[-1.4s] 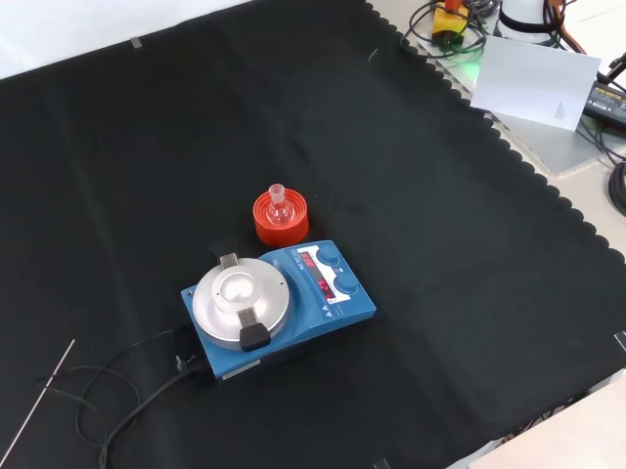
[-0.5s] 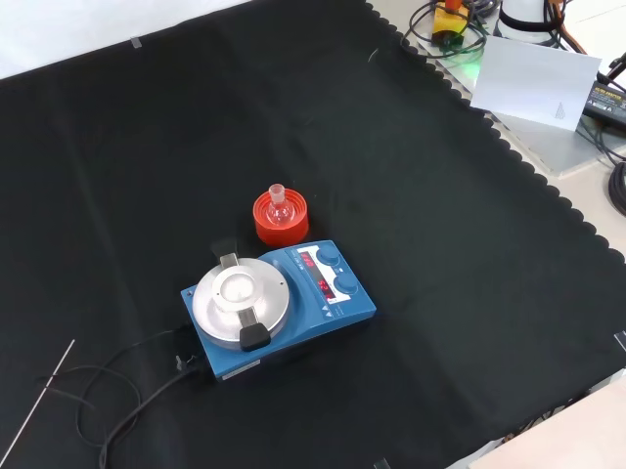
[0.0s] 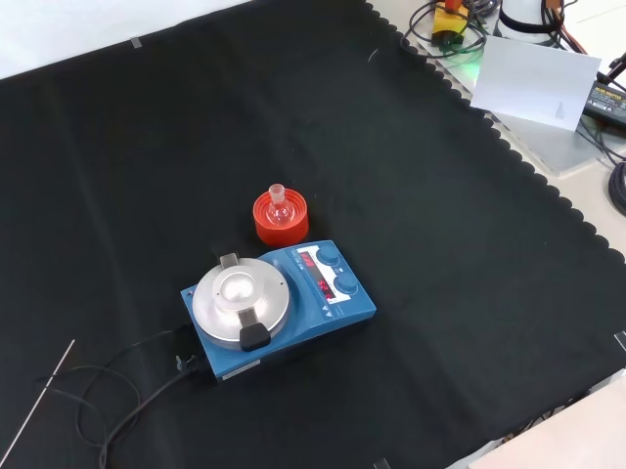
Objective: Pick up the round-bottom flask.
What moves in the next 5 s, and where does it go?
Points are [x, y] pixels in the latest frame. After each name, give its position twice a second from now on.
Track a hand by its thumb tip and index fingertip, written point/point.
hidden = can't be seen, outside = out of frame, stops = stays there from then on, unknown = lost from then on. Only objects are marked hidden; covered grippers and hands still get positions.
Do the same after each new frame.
white robot hand: outside outside outside [310, 19]/[248, 1] [308, 38]/[248, 24] [307, 59]/[251, 48] [309, 81]/[254, 73] [310, 103]/[258, 99] [310, 128]/[260, 127] [308, 145]/[257, 148] [306, 150]/[250, 157]

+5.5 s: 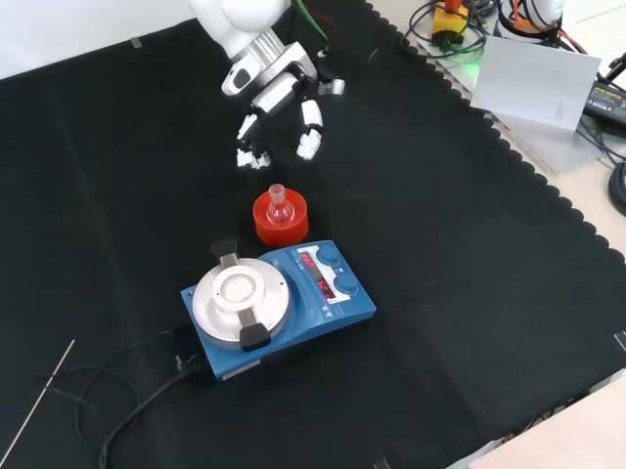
glass round-bottom flask: [280, 207] [280, 207] [280, 207] [280, 207] [280, 207] [281, 207] [285, 205] [288, 204] stops
red cylindrical flask holder: [281, 218] [281, 218] [281, 218] [281, 218] [281, 218] [282, 217] [285, 216] [288, 216] [291, 217] stops
white robot hand: [304, 155]/[245, 162] [310, 162]/[248, 167] [309, 172]/[246, 179] [297, 180]/[235, 187] [293, 189]/[233, 198] [299, 197]/[242, 207] [301, 198]/[252, 208] [302, 198]/[256, 208] [303, 199]/[260, 208] [304, 196]/[263, 205] [304, 193]/[267, 202]

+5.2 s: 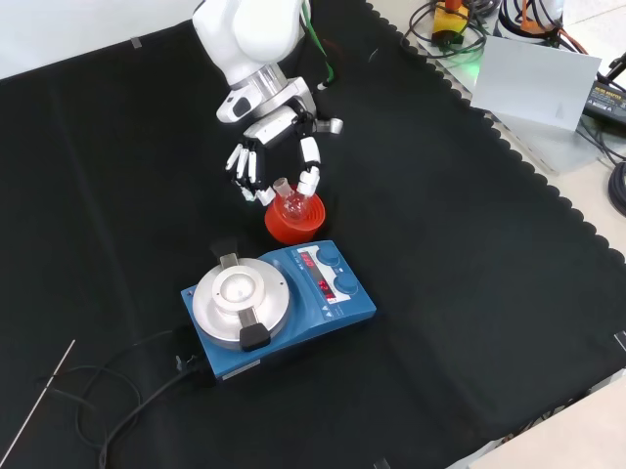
glass round-bottom flask: [292, 201] [304, 207] [309, 208] [305, 211] [289, 223] [289, 223] [289, 223] [289, 223] [289, 223] [291, 223] [294, 220]
white robot hand: [304, 191]/[268, 200] [294, 191]/[275, 198] [293, 191]/[278, 200] [291, 194]/[269, 203] [295, 202]/[242, 207] [302, 203]/[243, 208] [310, 206]/[264, 214] [314, 212]/[264, 221] [319, 222]/[265, 231] [326, 235]/[273, 241] [314, 235]/[285, 237]

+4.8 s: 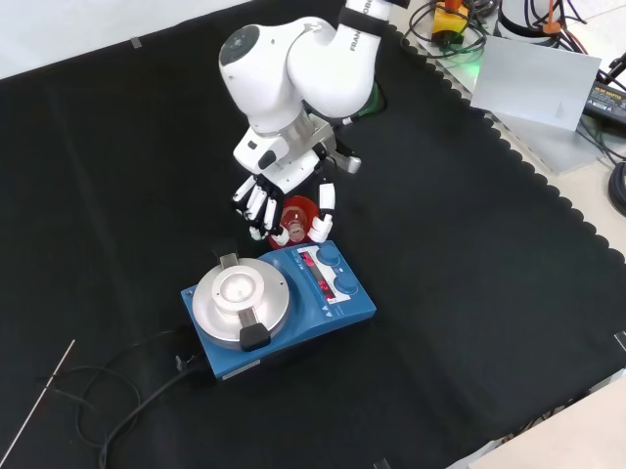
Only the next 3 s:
glass round-bottom flask: [294, 222] [294, 217] [289, 212] [285, 202] [280, 189] [278, 177] [278, 171]
white robot hand: [315, 238]/[284, 241] [312, 231]/[288, 232] [307, 214]/[283, 216] [304, 200]/[279, 201] [302, 187]/[276, 187] [301, 175]/[274, 173] [301, 167]/[274, 165]

